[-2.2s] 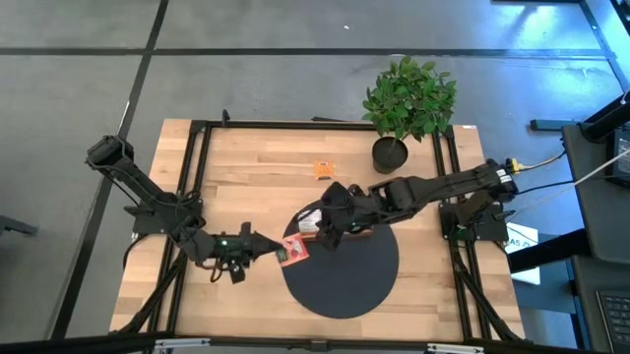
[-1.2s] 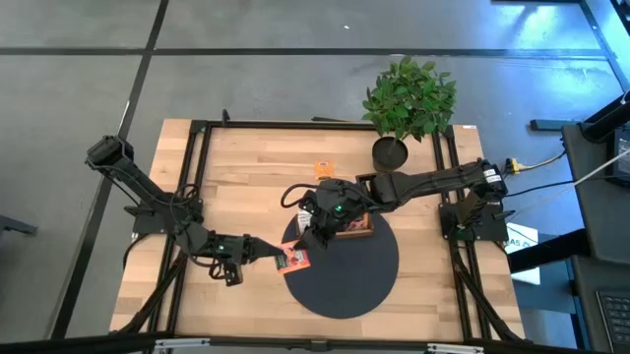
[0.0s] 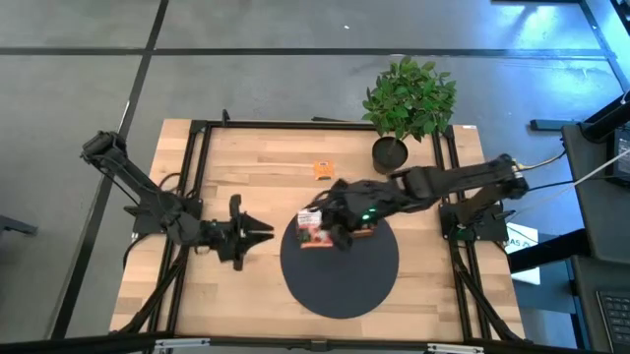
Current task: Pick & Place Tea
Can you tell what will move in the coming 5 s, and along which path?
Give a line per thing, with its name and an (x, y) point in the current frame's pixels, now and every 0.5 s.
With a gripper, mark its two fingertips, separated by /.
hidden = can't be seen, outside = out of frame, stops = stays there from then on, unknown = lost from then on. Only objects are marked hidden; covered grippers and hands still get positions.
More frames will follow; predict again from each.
orange tea packet: (316, 234) (327, 213) (327, 198) (324, 190) (318, 192) (318, 193) (318, 195) (320, 203) (327, 218) (333, 222) (338, 224)
robot's left gripper: (275, 230)/(275, 236) (281, 235)/(280, 242) (311, 210)/(311, 216) (318, 198)/(319, 202) (317, 196)/(318, 201) (317, 197)/(317, 199) (316, 196)/(316, 196) (317, 200)/(317, 200) (325, 220)/(325, 220) (329, 218)/(329, 219) (335, 229)/(335, 229)
robot's right gripper: (320, 231)/(320, 231) (346, 211)/(346, 211) (340, 196)/(340, 196) (337, 188)/(337, 188) (330, 190)/(330, 190) (329, 191)/(329, 191) (328, 192)/(329, 191) (328, 212)/(328, 201) (360, 217)/(357, 202) (359, 212)/(358, 199) (338, 230)/(337, 216)

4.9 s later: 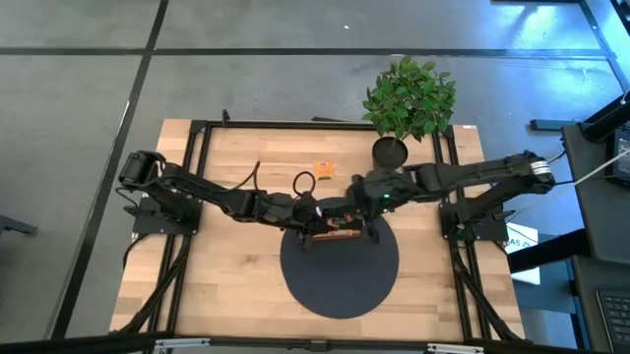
orange tea packet: (339, 223) (337, 224) (337, 225) (341, 225) (350, 223) (356, 220) stops
robot's left gripper: (335, 228)/(335, 228) (336, 228)/(336, 228) (334, 230)/(334, 230) (334, 229)/(334, 230) (327, 223)/(327, 229) (323, 220)/(323, 226) (323, 216)/(324, 223) (323, 213)/(324, 220) (323, 213)/(324, 220) (323, 213)/(324, 220) (317, 189)/(319, 194)
robot's right gripper: (340, 229)/(338, 215) (337, 233)/(337, 223) (337, 230)/(337, 226) (337, 228)/(337, 228) (349, 223)/(349, 223) (358, 222)/(358, 221) (356, 220)/(356, 220) (357, 222)/(357, 222) (355, 223)/(355, 222) (360, 225)/(360, 218) (357, 219)/(360, 211)

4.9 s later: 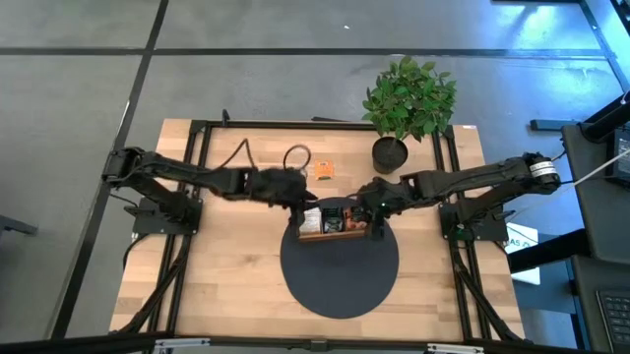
orange tea packet: (324, 170) (324, 170) (324, 170) (322, 171) (312, 177) (293, 192) (275, 225) (270, 264) (271, 278) (281, 286) (283, 289)
robot's left gripper: (318, 200)/(319, 205) (313, 171)/(315, 175) (321, 166)/(323, 170) (318, 172)/(320, 176) (301, 180)/(303, 184) (286, 190)/(289, 194) (260, 221)/(264, 225) (260, 270)/(263, 275) (264, 276)/(266, 281) (274, 282)/(274, 288) (278, 284)/(278, 290)
robot's right gripper: (358, 220)/(360, 212) (353, 218)/(356, 211) (346, 210)/(349, 203) (346, 209)/(349, 203) (346, 210)/(349, 203) (346, 210)/(349, 203) (340, 209)/(343, 201) (315, 216)/(317, 208) (303, 258)/(304, 251) (294, 274)/(297, 270) (299, 282)/(303, 279)

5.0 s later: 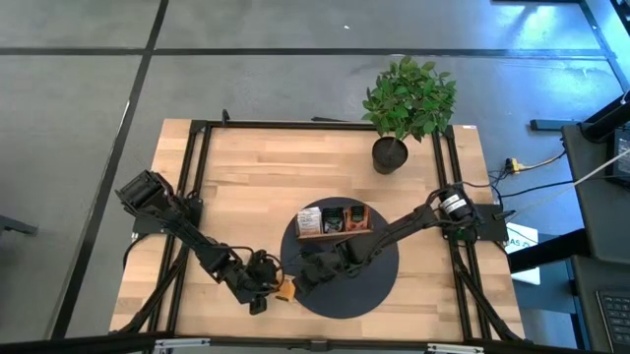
orange tea packet: (283, 289) (286, 283) (287, 280) (287, 277) (287, 275) (297, 244) (303, 228) (310, 215) (310, 225) (304, 221) (303, 213)
robot's left gripper: (278, 284)/(278, 290) (281, 280)/(282, 287) (283, 279)/(284, 285) (284, 277)/(285, 283) (283, 277)/(284, 283) (282, 270)/(282, 277) (287, 236)/(288, 239) (297, 210)/(297, 212) stops
robot's right gripper: (299, 283)/(303, 280) (296, 285)/(306, 280) (291, 281)/(299, 277) (290, 276)/(296, 273) (292, 274)/(292, 274) (300, 249)/(300, 249) (310, 228)/(310, 228) (314, 217)/(314, 217) (316, 227)/(316, 227) (307, 221)/(306, 220) (306, 215)/(306, 214)

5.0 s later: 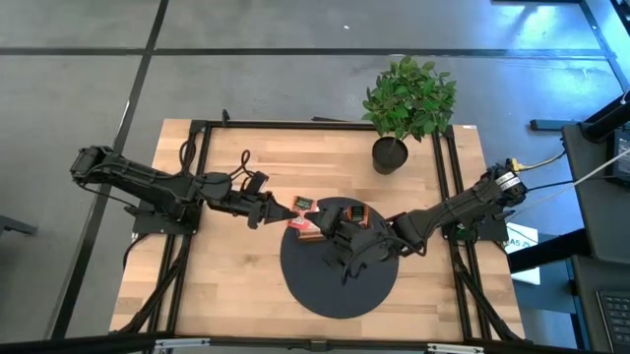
orange tea packet: (303, 213) (302, 208) (307, 206) (311, 209) (315, 213) (317, 214) (337, 214) (353, 219) (358, 221) stops
robot's left gripper: (297, 214)/(297, 215) (296, 210)/(296, 210) (302, 205)/(302, 206) (310, 216)/(310, 217) (312, 215)/(312, 216) (312, 214)/(312, 216) (300, 211)/(300, 217) (293, 207)/(293, 213) (294, 199)/(294, 205) stops
robot's right gripper: (306, 215)/(306, 214) (314, 216)/(314, 206) (334, 230)/(334, 216) (327, 220)/(329, 207) (321, 218)/(324, 209) (322, 214)/(323, 214) (337, 211)/(337, 211) (366, 219)/(366, 218) (364, 221)/(364, 220) stops

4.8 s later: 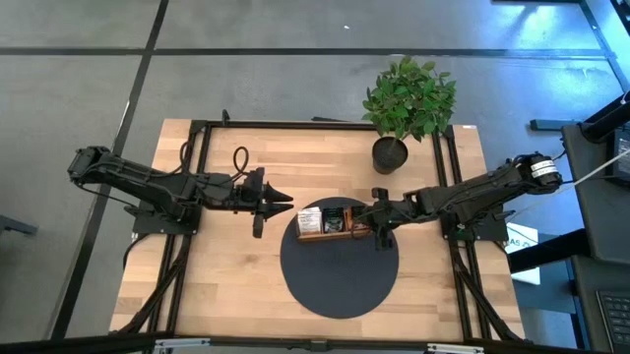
robot's right gripper: (363, 223)/(363, 223) (363, 224)/(363, 223) (362, 226)/(362, 222) (367, 221)/(367, 213) (364, 210)/(365, 202) (362, 218)/(361, 210) (365, 227)/(364, 220) (363, 215)/(363, 208) (368, 227)/(366, 220) (362, 215)/(361, 207) (362, 214)/(361, 208)

